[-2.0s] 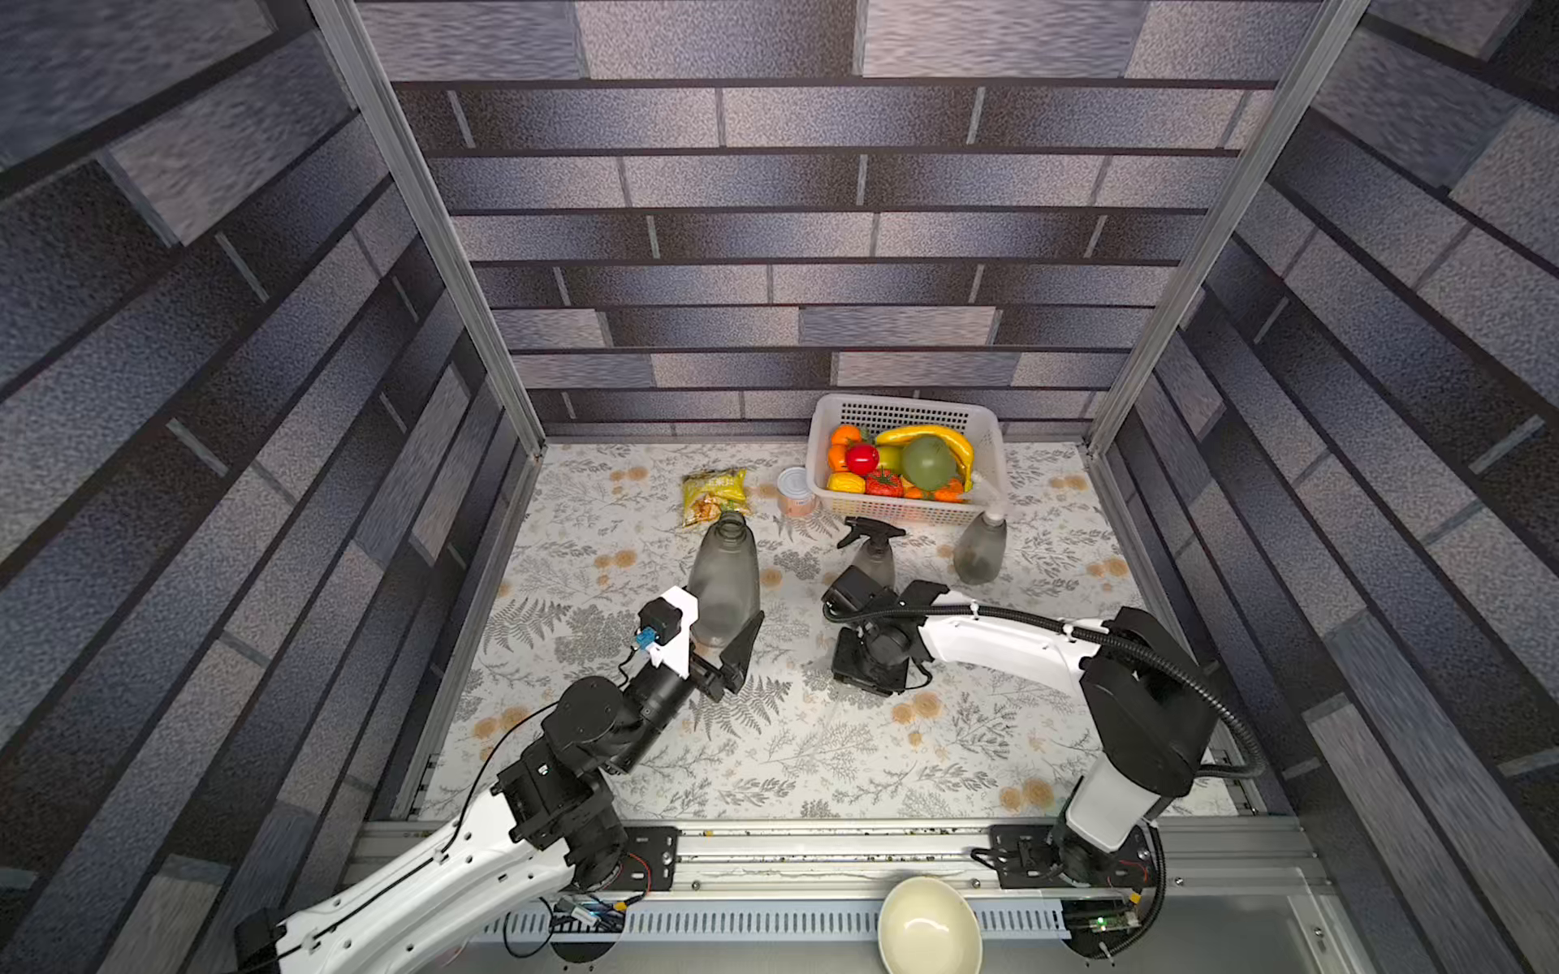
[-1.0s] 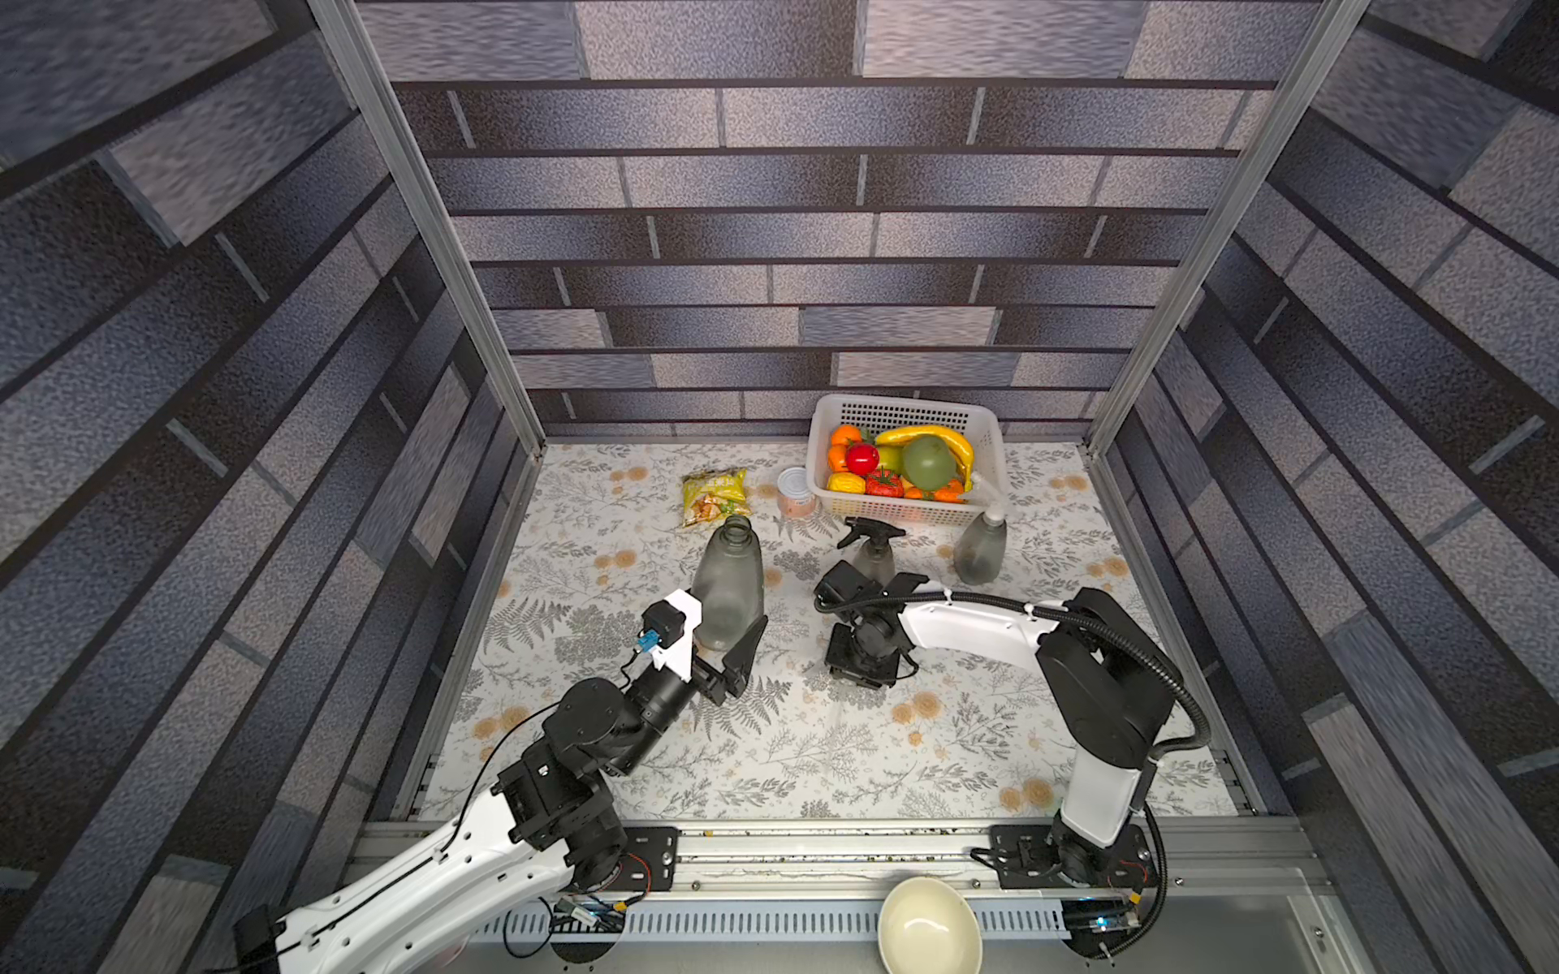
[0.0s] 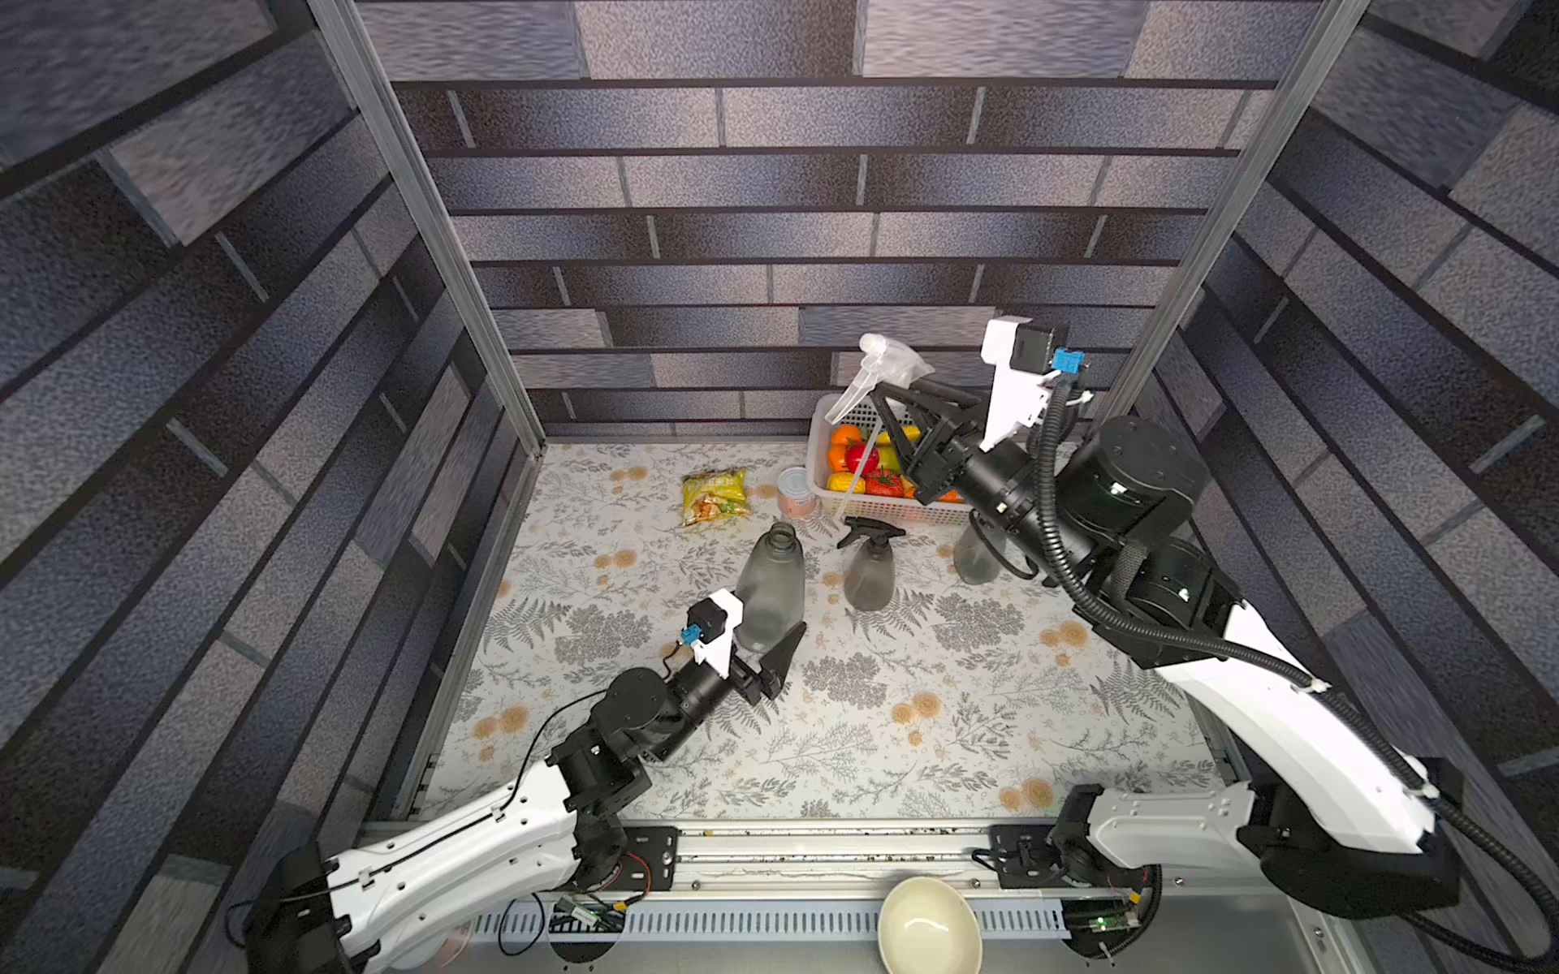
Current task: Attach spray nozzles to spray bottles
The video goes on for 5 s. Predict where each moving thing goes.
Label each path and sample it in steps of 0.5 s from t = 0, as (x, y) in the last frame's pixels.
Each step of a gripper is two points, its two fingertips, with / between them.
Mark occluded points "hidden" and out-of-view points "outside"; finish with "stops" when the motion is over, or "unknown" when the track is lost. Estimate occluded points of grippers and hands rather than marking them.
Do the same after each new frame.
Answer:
translucent grey spray bottle: (770, 592) (772, 592) (773, 591) (777, 589) (777, 587) (784, 577) (787, 577) (787, 577) (787, 565) (792, 547) (796, 528)
white trigger spray nozzle: (882, 382) (808, 393) (809, 400) (818, 394) (792, 436) (772, 494) (783, 492) (784, 492) (778, 484) (788, 460) (798, 437)
robot's left gripper: (756, 588)/(804, 626) (761, 589)/(808, 627) (759, 587)/(806, 624) (764, 587)/(811, 624) (765, 584)/(812, 621) (770, 570)/(818, 607) (772, 568)/(820, 606) (775, 567)/(822, 605) (776, 560)/(824, 595) (780, 536)/(832, 564) (782, 527)/(834, 558)
robot's right gripper: (873, 389)/(892, 382) (790, 401)/(809, 390) (804, 403)/(823, 390) (813, 395)/(833, 382) (791, 436)/(808, 423) (774, 500)/(789, 487) (780, 505)/(793, 492) (783, 504)/(798, 490) (778, 497)/(794, 485) (795, 463)/(819, 461) (792, 466)/(825, 464)

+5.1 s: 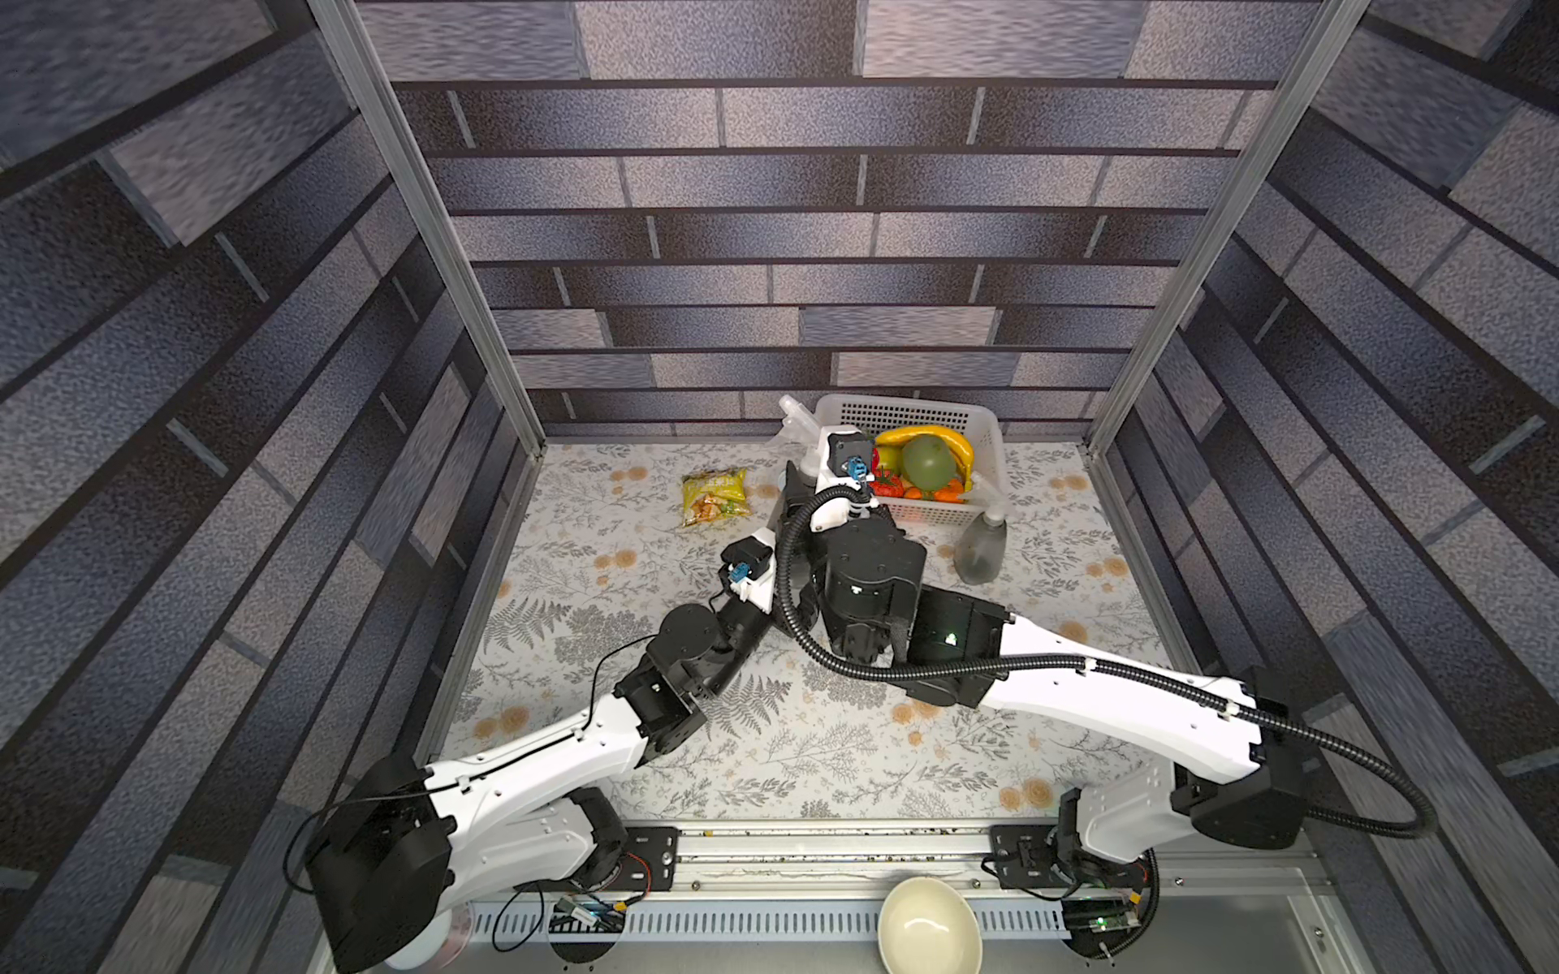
white trigger spray nozzle: (799, 433) (777, 419) (767, 416) (796, 445) (801, 446) (814, 445) (826, 439) (826, 432) (822, 431) (798, 417) (792, 431)
robot's left gripper: (781, 526)/(833, 557) (766, 507)/(819, 538) (764, 506)/(816, 538) (782, 538)/(827, 579) (788, 539)/(833, 582) (796, 541)/(840, 585) (798, 535)/(844, 574) (801, 522)/(851, 555) (794, 514)/(847, 545) (769, 499)/(823, 527) (771, 510)/(818, 547)
robot's right gripper: (787, 467)/(824, 464) (763, 498)/(811, 483) (783, 548)/(821, 517) (835, 501)/(856, 459) (816, 504)/(829, 471) (805, 496)/(816, 473) (799, 486)/(813, 470) (804, 465)/(829, 457) (800, 460)/(835, 452) (778, 495)/(824, 476) (864, 514)/(910, 477)

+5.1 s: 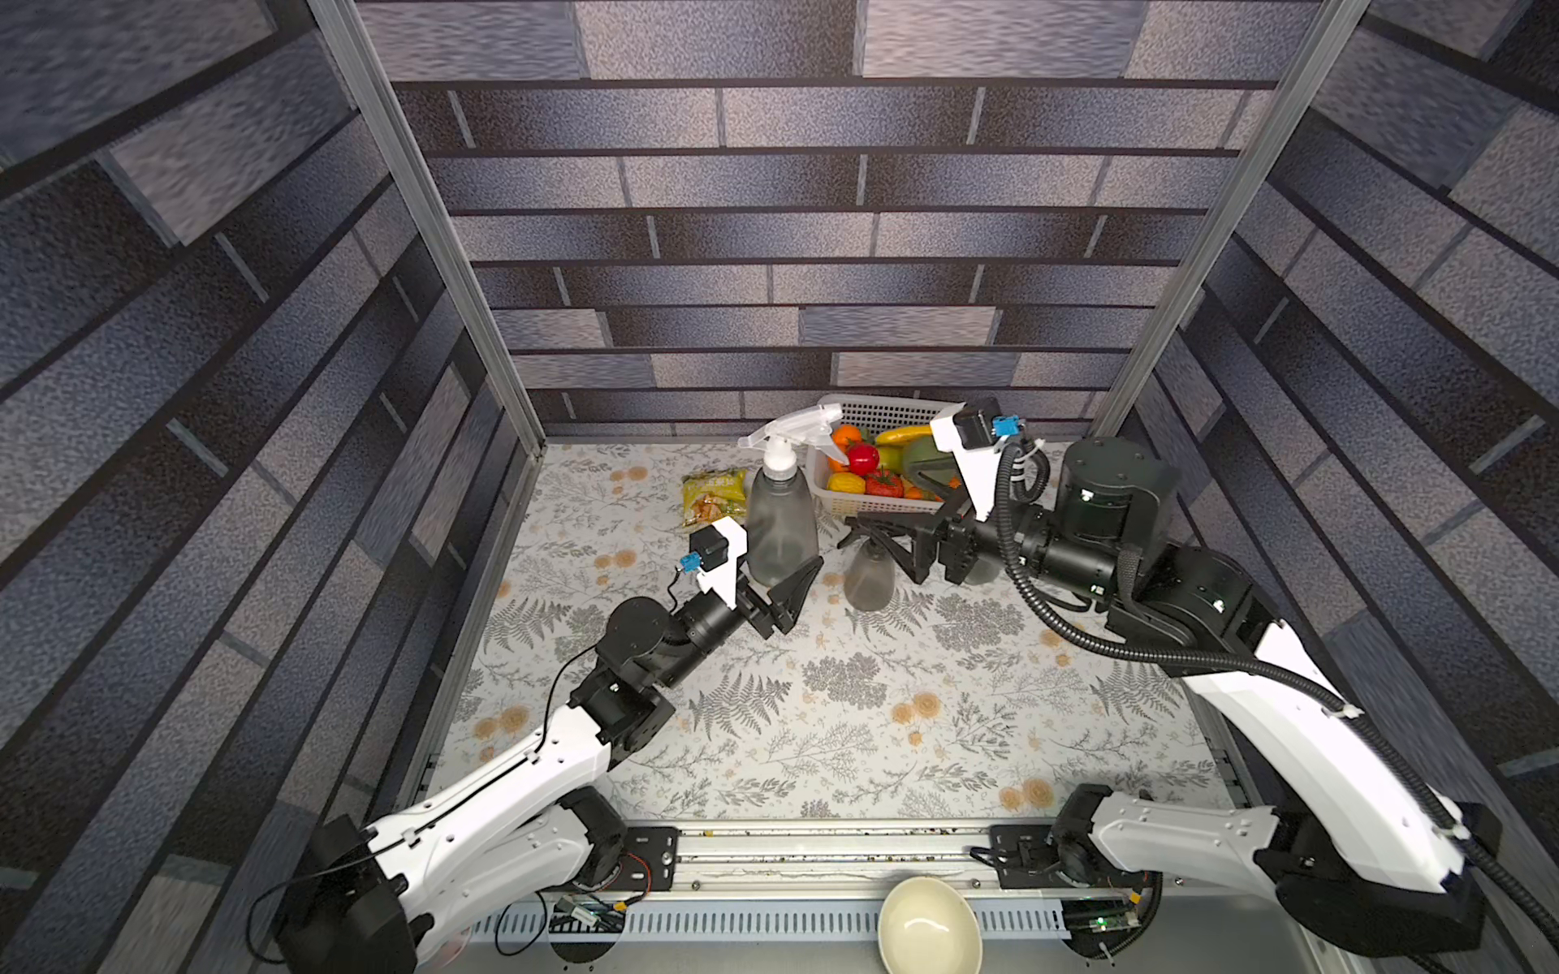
translucent grey spray bottle: (782, 528) (799, 558) (804, 560) (809, 553) (811, 543) (809, 526) (798, 517) (783, 513) (770, 508) stops
white trigger spray nozzle: (792, 436) (816, 465) (826, 465) (828, 460) (829, 455) (824, 441) (810, 431) (793, 431) (780, 431) (774, 436) (770, 442)
robot's left gripper: (774, 519)/(819, 558) (795, 548)/(834, 595) (801, 551)/(838, 598) (805, 548)/(842, 594) (808, 544)/(847, 587) (800, 524)/(847, 558) (794, 515)/(844, 547) (765, 502)/(816, 533) stops
robot's right gripper: (860, 516)/(904, 470) (819, 490)/(842, 433) (805, 494)/(815, 463) (803, 494)/(810, 475) (804, 488)/(816, 471) (799, 461)/(823, 454) (794, 449)/(826, 443) (741, 496)/(802, 467) (817, 517)/(854, 494) (835, 468)/(862, 455) (783, 494)/(805, 481)

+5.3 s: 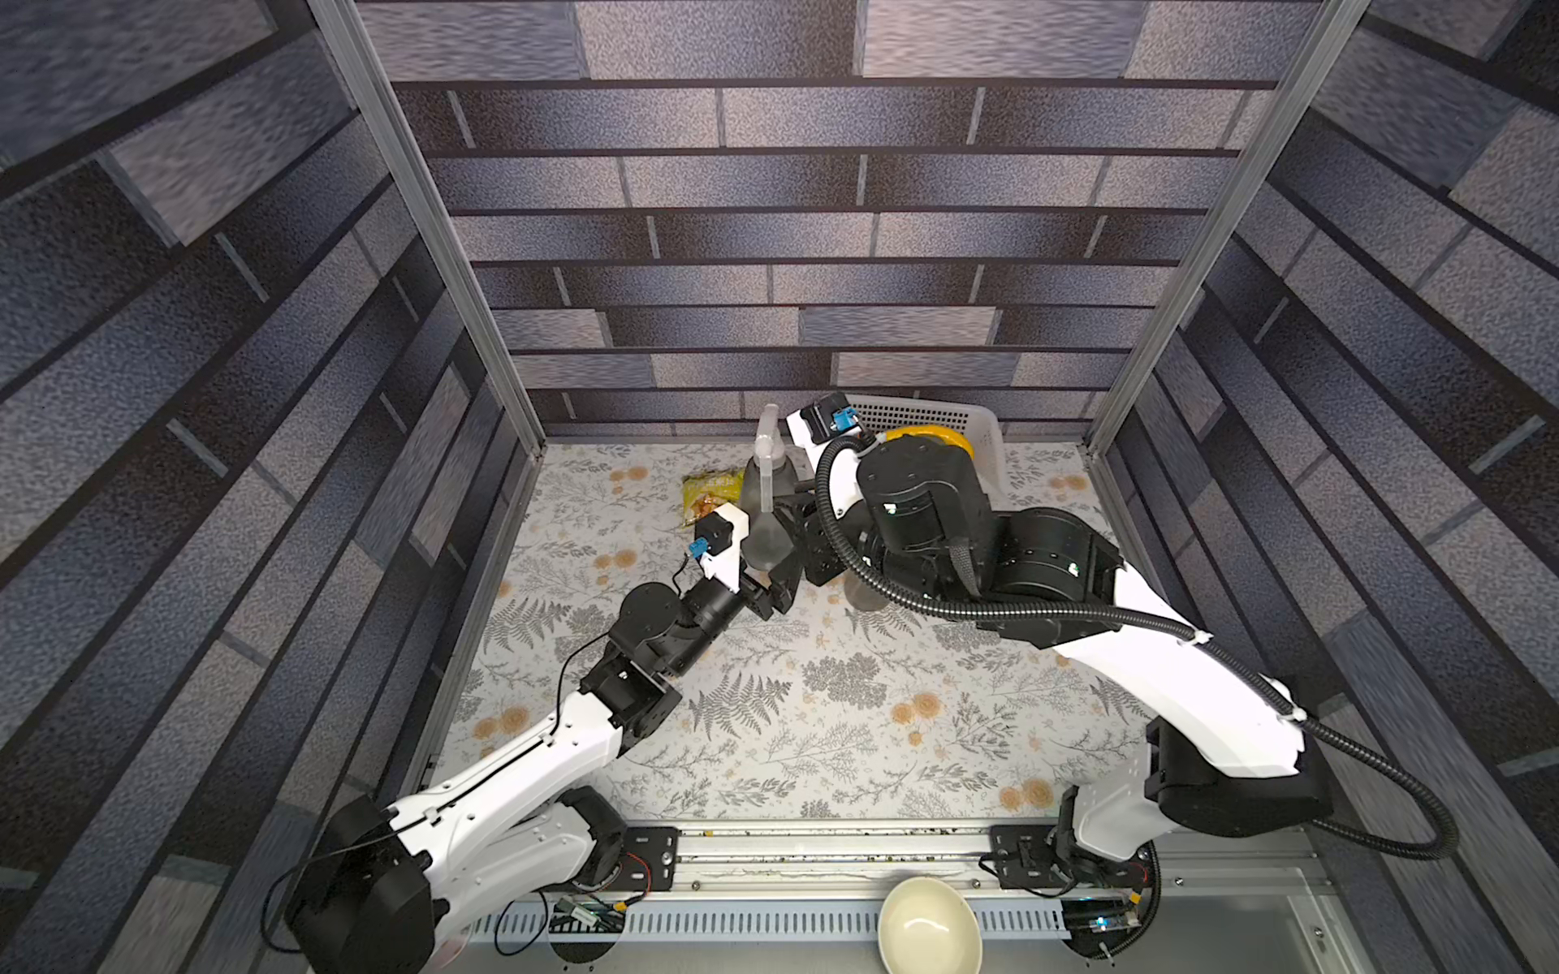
translucent grey spray bottle: (770, 514) (793, 537) (811, 555) (820, 561) (825, 559) (831, 548) (832, 533) (827, 543) (807, 537) (819, 555) (824, 557)
white trigger spray nozzle: (767, 446) (789, 462) (803, 472) (810, 474) (813, 467) (822, 451) (826, 441) (817, 462) (790, 461) (802, 468) (807, 469)
robot's left gripper: (762, 508)/(811, 540) (784, 526)/(826, 566) (816, 547)/(847, 595) (829, 557)/(857, 609) (831, 556)/(860, 605) (828, 546)/(864, 589) (822, 529)/(865, 567) (814, 534)/(857, 576) (806, 524)/(848, 570) (823, 543)/(857, 594) (829, 550)/(861, 601)
robot's right gripper: (770, 503)/(793, 490) (846, 523)/(863, 507) (836, 509)/(848, 473) (829, 503)/(837, 474) (824, 495)/(828, 478) (819, 488)/(833, 474) (818, 469)/(842, 463) (794, 499)/(849, 477) (852, 549)/(886, 512) (833, 508)/(847, 462) (819, 505)/(824, 484)

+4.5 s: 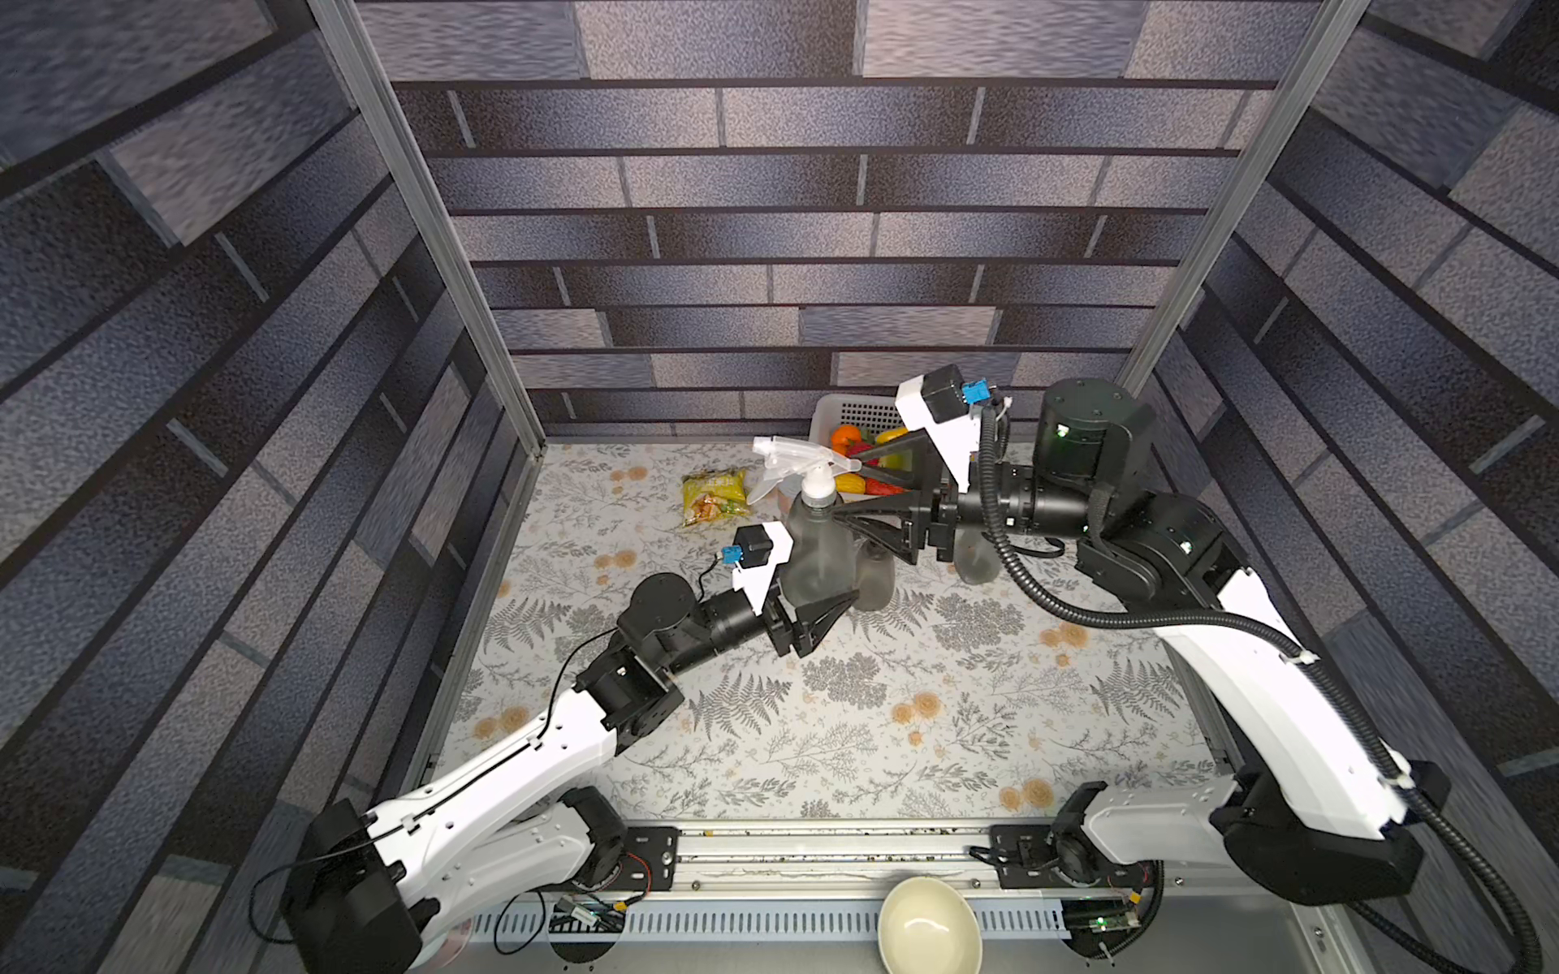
translucent grey spray bottle: (818, 555) (823, 558) (828, 544) (830, 523) (828, 535) (830, 549) (842, 564) (843, 563) (835, 536) (830, 522) (823, 531)
white trigger spray nozzle: (801, 468) (806, 470) (815, 449) (825, 432) (823, 447) (826, 459) (830, 469) (835, 465) (829, 442) stops
robot's left gripper: (822, 543)/(856, 593) (829, 550)/(861, 601) (825, 543)/(863, 585) (813, 523)/(860, 556) (815, 520)/(860, 562) (828, 535)/(867, 584) (836, 551)/(871, 604) (837, 554)/(873, 603) (815, 531)/(861, 567) stops
robot's right gripper: (835, 510)/(850, 463) (819, 505)/(825, 483) (813, 492)/(827, 477) (820, 466)/(844, 462) (810, 519)/(859, 489) (860, 527)/(882, 489) (830, 509)/(839, 484) (828, 506)/(837, 489) (811, 468)/(834, 461) (787, 468)/(839, 455) (828, 531)/(874, 492)

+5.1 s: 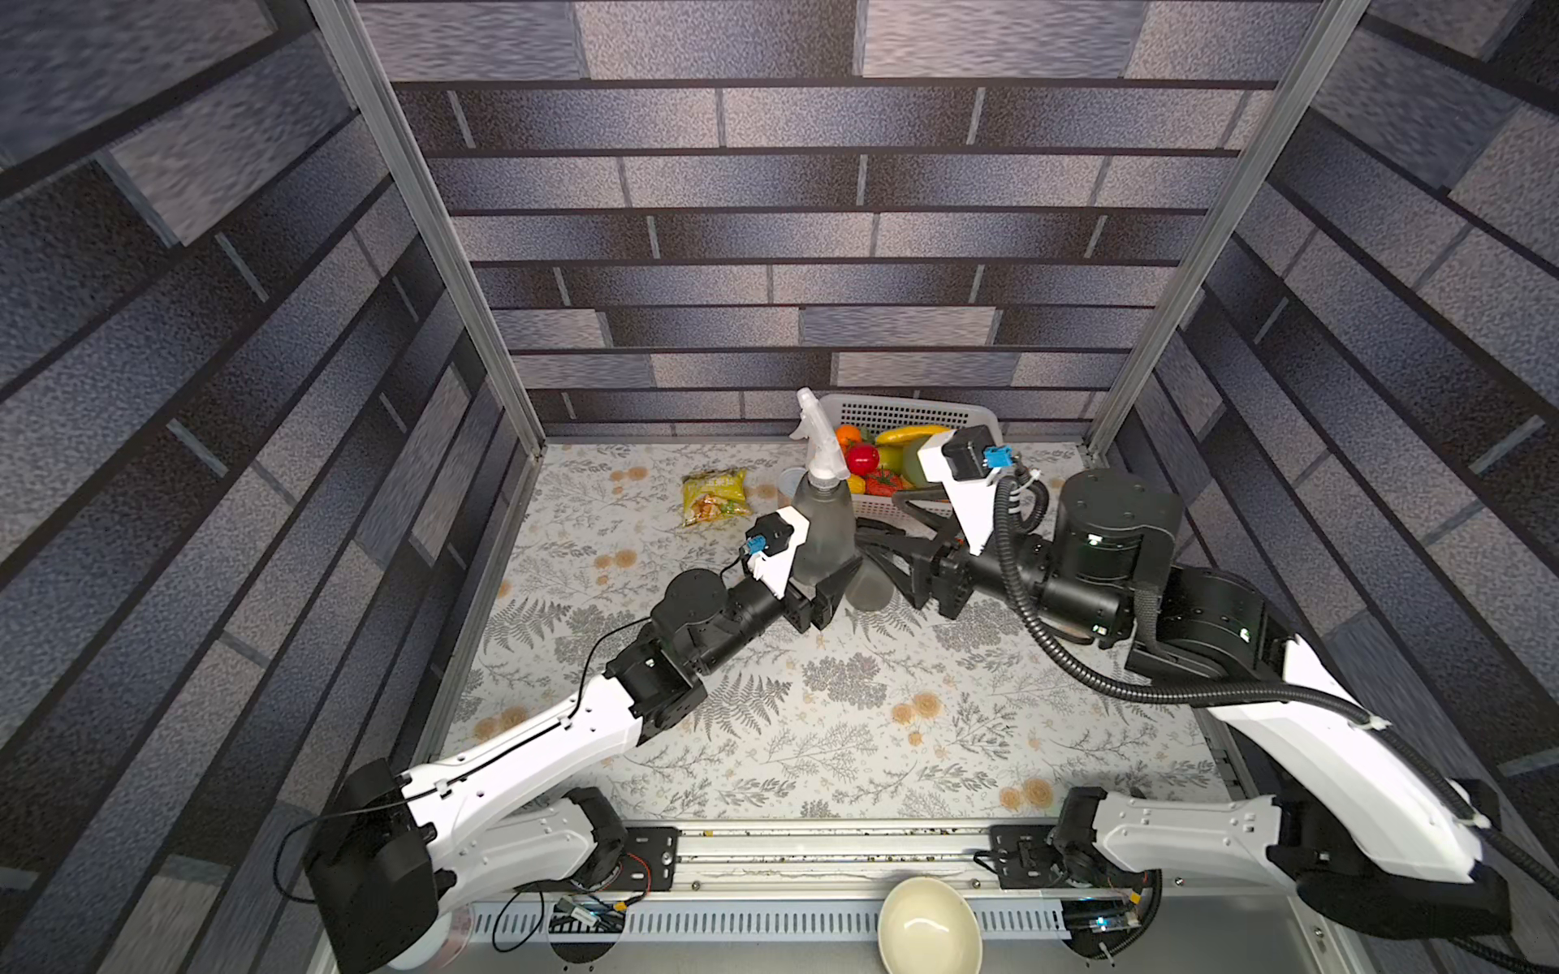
robot's left gripper: (813, 520)/(859, 560) (833, 543)/(869, 592) (836, 546)/(870, 596) (837, 546)/(871, 596) (837, 549)/(872, 596) (827, 543)/(865, 586) (814, 538)/(856, 579) (813, 545)/(855, 587) (813, 542)/(855, 585) (801, 532)/(854, 584) (700, 568)/(763, 600)
robot's right gripper: (857, 536)/(892, 496) (849, 500)/(860, 465) (840, 507)/(843, 482) (835, 503)/(838, 482) (831, 503)/(837, 485) (820, 493)/(834, 478) (807, 486)/(829, 469) (802, 486)/(824, 471) (809, 486)/(825, 474) (798, 502)/(814, 490) (760, 464)/(778, 454)

